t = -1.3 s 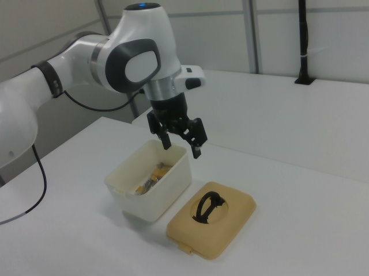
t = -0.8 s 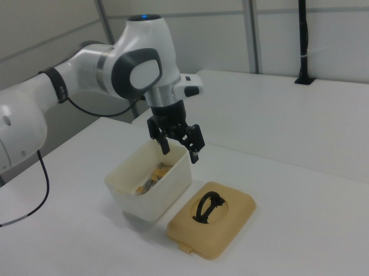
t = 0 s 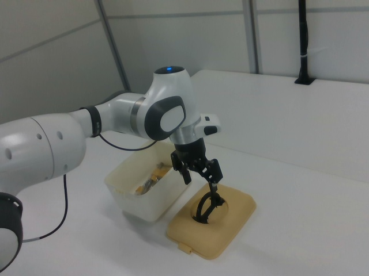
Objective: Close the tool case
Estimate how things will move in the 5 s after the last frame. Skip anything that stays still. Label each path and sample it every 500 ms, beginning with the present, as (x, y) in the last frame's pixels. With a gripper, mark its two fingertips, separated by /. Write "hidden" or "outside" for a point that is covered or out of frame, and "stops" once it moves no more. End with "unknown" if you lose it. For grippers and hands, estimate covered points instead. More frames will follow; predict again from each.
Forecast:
tan lid with black handle: (211, 219) (211, 219) (211, 219) (213, 219) (212, 212) (209, 201) (197, 187) (180, 175) (167, 173) (154, 170) (145, 168)
gripper: (214, 191)/(190, 183) (216, 202)/(193, 195) (214, 208)/(197, 202) (208, 206)/(204, 204) (210, 195)/(207, 194) (206, 183)/(203, 182) (191, 165)/(188, 164) (166, 150)/(163, 150) (143, 150)/(141, 149) (142, 151)/(140, 150) (137, 149)/(134, 148)

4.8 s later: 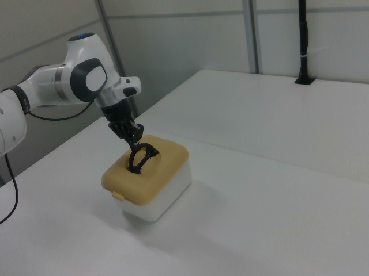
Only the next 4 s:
gripper: (139, 150)/(136, 150) (136, 148)/(134, 147) (137, 147)/(135, 147) (143, 148)/(133, 145) (144, 145)/(126, 139) (138, 140)/(119, 135) (137, 141)/(119, 136) (153, 139)/(136, 131) (174, 145)/(156, 134)

